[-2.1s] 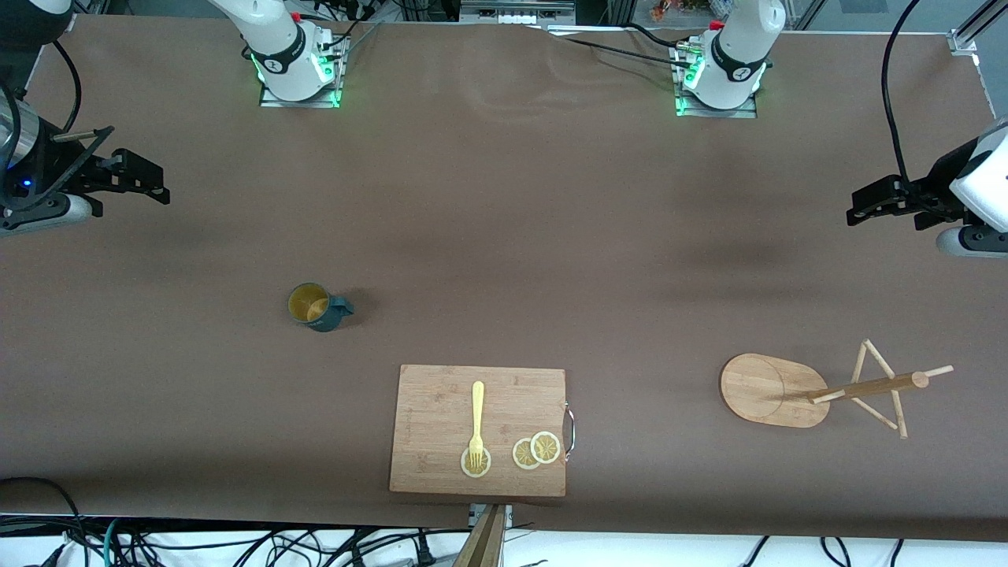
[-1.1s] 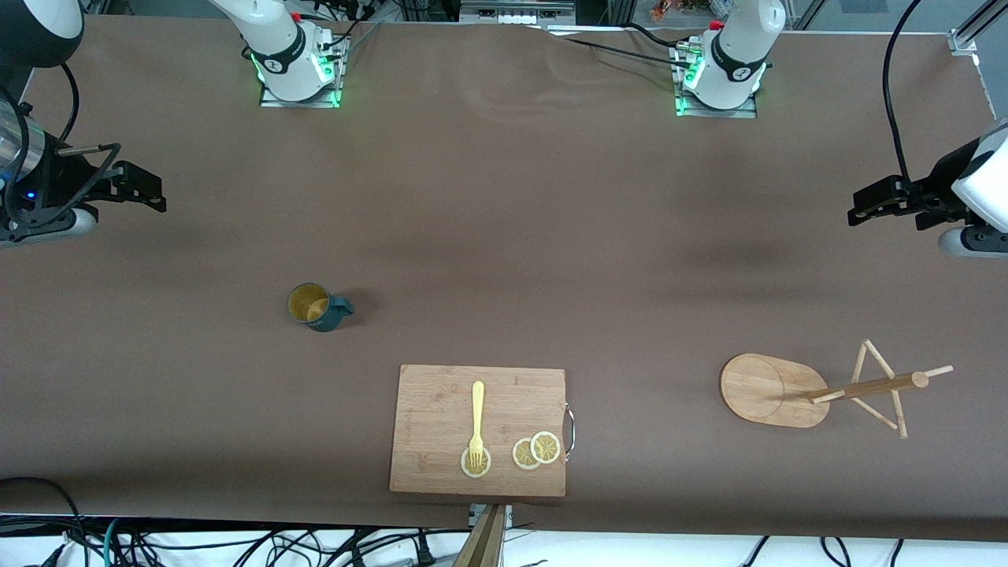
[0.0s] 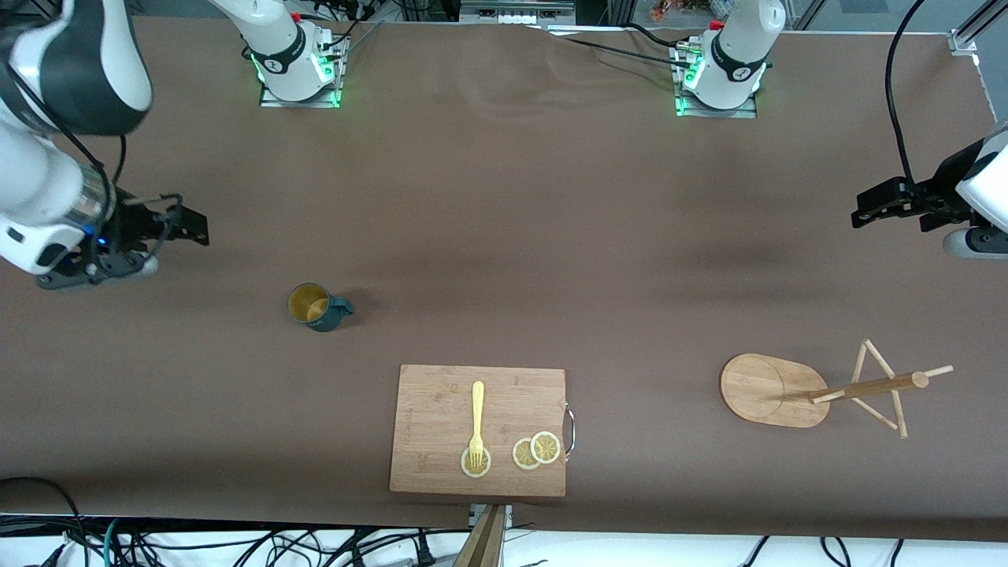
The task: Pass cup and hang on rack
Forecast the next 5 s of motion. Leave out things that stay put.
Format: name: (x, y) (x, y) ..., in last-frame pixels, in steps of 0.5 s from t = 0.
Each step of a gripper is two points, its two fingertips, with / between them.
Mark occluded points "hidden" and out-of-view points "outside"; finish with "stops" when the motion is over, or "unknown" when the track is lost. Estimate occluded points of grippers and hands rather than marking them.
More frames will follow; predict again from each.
teal cup with yellow interior: (318, 307) (319, 307) (319, 307) (321, 307) (344, 306) (398, 294) (496, 265) (587, 238) (583, 252) (584, 263) (584, 263)
robot's left gripper: (855, 220)/(918, 224) (857, 221)/(919, 224) (856, 222)/(919, 225) (855, 222)/(917, 226) (853, 222)/(916, 226) (853, 222)/(915, 226) (850, 224)/(912, 227) (841, 214)/(901, 225) (819, 191)/(858, 234) (771, 187)/(776, 240) (714, 201)/(710, 247)
robot's right gripper: (148, 252)/(204, 242) (216, 312)/(264, 301) (250, 321)/(293, 312) (264, 312)/(302, 304) (287, 310)/(298, 308) (390, 300)/(392, 300) (521, 258)/(522, 257) (569, 234)/(571, 234) (561, 249)/(563, 249) (558, 265)/(566, 265) (527, 258)/(557, 258)

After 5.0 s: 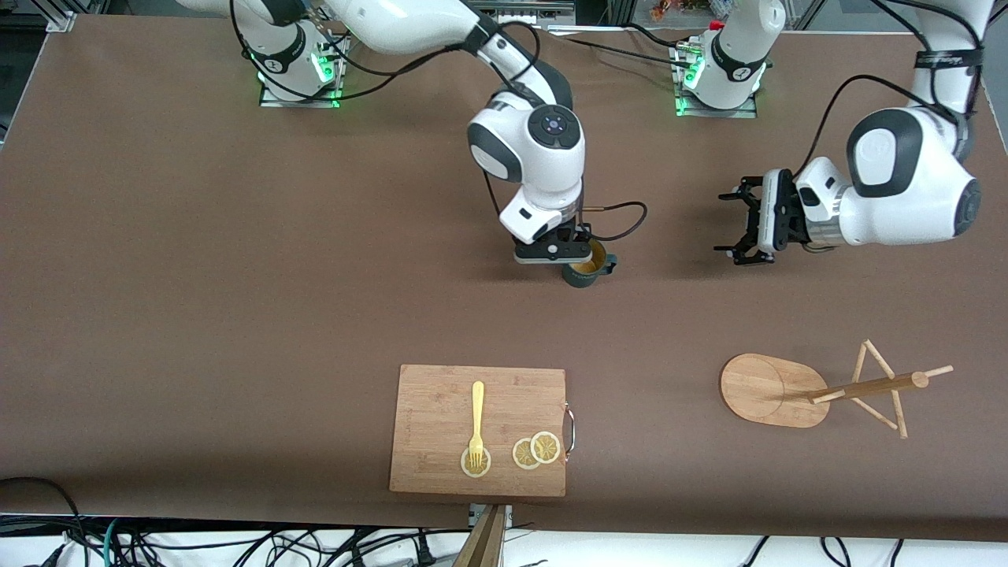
teal cup with yellow interior: (584, 263) (584, 263) (584, 263) (584, 263) (584, 263) (584, 263) (584, 263) (591, 266) (630, 274) (688, 284) (782, 300)
robot's left gripper: (719, 201)/(715, 247) (667, 203)/(667, 246) (626, 218)/(631, 257) (606, 227)/(614, 266) (610, 236)/(620, 274) (621, 258)/(632, 296) (599, 252)/(607, 290) (596, 262)/(599, 279) (622, 270)/(624, 279) (698, 267)/(696, 275) (787, 273)/(779, 278)
robot's right gripper: (534, 259)/(562, 259) (403, 263)/(457, 271) (258, 217)/(315, 226) (132, 156)/(189, 155) (108, 196)/(173, 196) (105, 204)/(171, 202) (75, 183)/(141, 180) (81, 186)/(147, 182) stops

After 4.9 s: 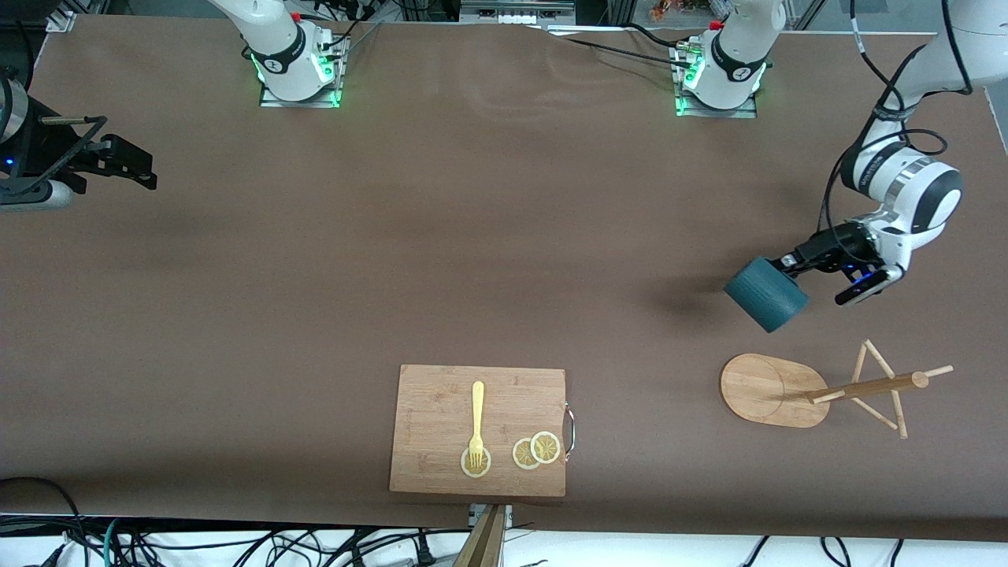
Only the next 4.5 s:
teal cup with yellow interior: (767, 293) (829, 320) (858, 342) (867, 346) (858, 352) stops
robot's left gripper: (768, 269)/(761, 274) (832, 292)/(821, 295) (853, 313)/(841, 315) (866, 318)/(854, 320) (882, 311)/(840, 317) (848, 257)/(809, 263) (842, 189)/(831, 200) (814, 184)/(848, 205) (830, 218)/(887, 241) (832, 164)/(894, 175)
robot's right gripper: (87, 187)/(151, 183) (88, 187)/(152, 183) (88, 187)/(153, 184) (89, 187)/(153, 184) (89, 187)/(153, 184) (92, 188)/(156, 184) (94, 188)/(158, 184) (111, 189)/(175, 182) stops

